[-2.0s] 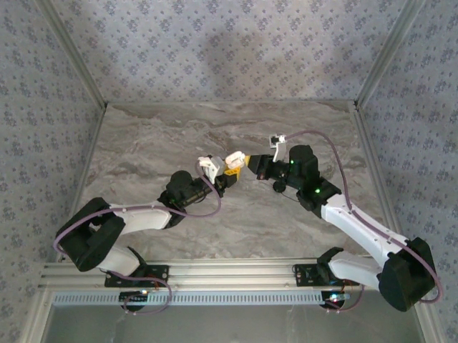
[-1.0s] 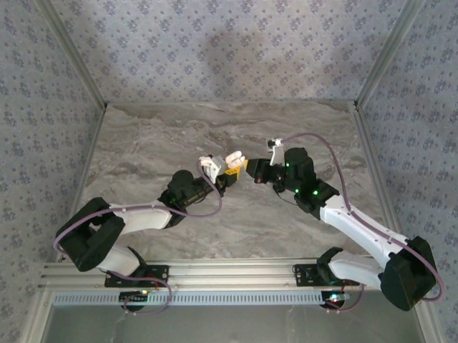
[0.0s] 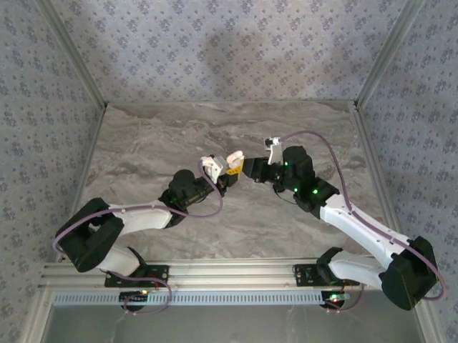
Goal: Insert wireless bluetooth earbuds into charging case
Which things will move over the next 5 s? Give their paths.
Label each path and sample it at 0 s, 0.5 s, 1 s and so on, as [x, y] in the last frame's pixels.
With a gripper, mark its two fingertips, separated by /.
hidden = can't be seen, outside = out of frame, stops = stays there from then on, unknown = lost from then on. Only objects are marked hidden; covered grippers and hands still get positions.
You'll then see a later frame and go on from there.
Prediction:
white earbud charging case: [235, 160] [236, 161] [236, 162] [230, 162] [194, 158] [157, 154] [139, 157] [133, 158] stops
white wireless earbud: [241, 159] hidden hidden hidden hidden [165, 197] hidden hidden hidden hidden hidden
robot's left gripper: [237, 162]/[240, 166] [237, 163]/[240, 167] [237, 164]/[240, 168] [238, 166]/[241, 170] [223, 156]/[226, 160] [158, 153]/[162, 153] [140, 161]/[144, 160] [135, 162]/[139, 160] stops
robot's right gripper: [240, 163]/[245, 162] [239, 163]/[243, 163] [238, 165]/[243, 164] [241, 161]/[247, 160] [243, 159]/[249, 159] [205, 169]/[212, 166] [166, 192]/[174, 186] [160, 196]/[168, 188] [159, 199]/[166, 192] [166, 199]/[169, 195] [196, 203]/[199, 199]

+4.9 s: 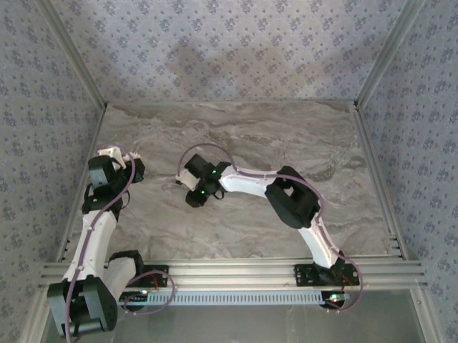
white earbud charging case: [132, 158] [135, 160] [141, 161] [144, 161] [147, 158] stops
robot's left gripper: [134, 162]/[138, 160] [137, 164]/[141, 163] [144, 164]/[148, 163] [146, 165]/[150, 163] [149, 163]/[153, 162] stops
robot's right gripper: [190, 203]/[192, 199] [222, 213]/[223, 208] [235, 229]/[234, 223] [230, 220]/[233, 209] [232, 222]/[242, 226] [229, 224]/[237, 229] [227, 217]/[234, 221] [223, 217]/[233, 217] [231, 232]/[238, 223] [232, 232]/[237, 223] [232, 221]/[237, 216]

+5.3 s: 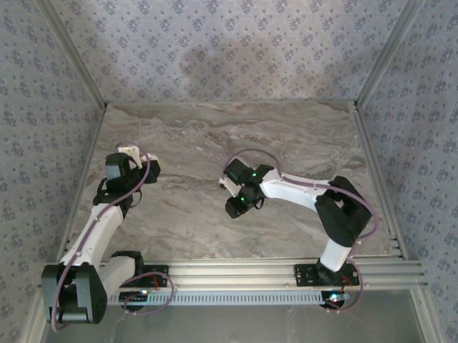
white earbud charging case: [150, 159] [150, 159] [150, 159] [150, 159] [150, 161] [150, 161] [150, 160] [150, 160] [151, 160] [183, 165] [207, 166]
white wireless earbud: hidden hidden hidden hidden hidden hidden hidden hidden hidden [225, 191] [226, 175]
robot's left gripper: [151, 163]/[155, 162] [151, 163]/[155, 162] [151, 163]/[155, 162] [152, 164]/[156, 163] [152, 165]/[156, 164] [153, 164]/[157, 164] [152, 164]/[157, 163] [152, 164]/[157, 163] [154, 164]/[158, 163] [184, 168]/[188, 170] [208, 169]/[211, 172]
robot's right gripper: [231, 214]/[239, 209] [236, 222]/[241, 215] [235, 224]/[239, 219] [235, 223]/[236, 221] [233, 221]/[234, 221] [230, 217]/[234, 213] [229, 221]/[235, 217] [231, 219]/[235, 216] [231, 216]/[231, 215] [229, 194]/[229, 194] [230, 179]/[230, 179]

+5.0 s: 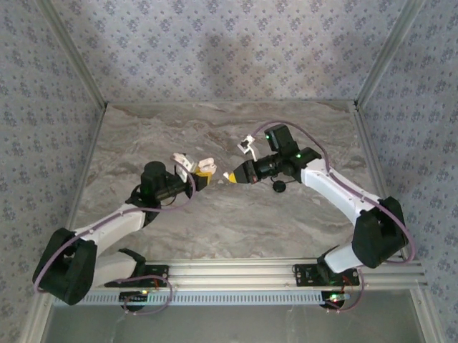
white earbud charging case: [207, 166] [213, 167] [220, 168] [220, 164] [220, 163] [219, 162] [218, 162] [217, 162] [211, 164] [204, 168] [199, 168]
white wireless earbud: [226, 175] [222, 171] [218, 167] [216, 168] [215, 167] [215, 166] [216, 166] [217, 165] [226, 169] [240, 188] hidden
robot's left gripper: [208, 169]/[210, 172] [217, 173]/[220, 177] [220, 171]/[223, 174] [220, 167]/[223, 171] [220, 166]/[223, 170] [220, 165]/[223, 169] [220, 164]/[222, 168] [219, 164]/[222, 167] [212, 167]/[215, 171] [201, 171]/[204, 174] [197, 171]/[201, 174]
robot's right gripper: [230, 179]/[230, 179] [227, 172]/[227, 172] [222, 170]/[222, 170] [220, 171]/[221, 171] [220, 171]/[220, 171] [220, 171]/[220, 171] [220, 171]/[220, 171] [219, 171]/[219, 171] [228, 170]/[228, 170] [245, 194]/[245, 194] [249, 209]/[249, 209]

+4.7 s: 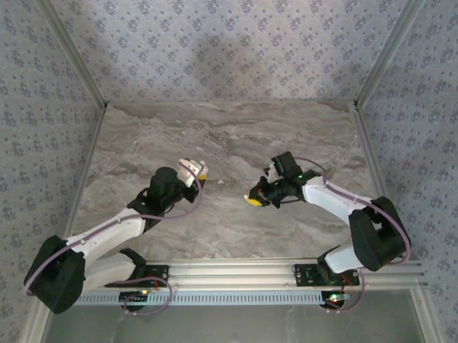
white earbud charging case: [201, 169] [197, 167] [194, 166] [192, 167] [190, 168] [188, 168] [188, 168] [188, 168] [189, 169] [198, 171] [216, 168]
white wireless earbud: [245, 198] hidden [248, 207] hidden hidden hidden hidden hidden hidden hidden [235, 169]
robot's left gripper: [199, 172]/[203, 175] [196, 170]/[200, 173] [192, 170]/[196, 172] [188, 170]/[192, 172] [187, 171]/[191, 173] [186, 171]/[190, 173] [186, 171]/[190, 173] [186, 171]/[190, 173] [185, 172]/[190, 174] [194, 175]/[198, 178] [218, 172]/[221, 175]
robot's right gripper: [248, 201]/[248, 201] [248, 214]/[248, 214] [240, 198]/[248, 200] [248, 202]/[252, 194] [249, 211]/[246, 201] [248, 213]/[243, 204] [249, 217]/[244, 208] [249, 218]/[245, 211] [248, 217]/[246, 213] [240, 199]/[239, 195] [236, 171]/[238, 166]

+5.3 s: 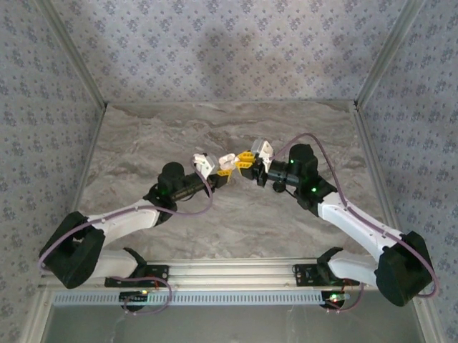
robot's right gripper: [236, 164]/[238, 160] [231, 161]/[233, 157] [227, 164]/[229, 160] [227, 167]/[229, 162] [227, 171]/[229, 164] [228, 172]/[231, 163] [230, 171]/[234, 160] [233, 161]/[243, 153] [233, 159]/[242, 156] [223, 165]/[231, 164] [219, 167]/[227, 166]

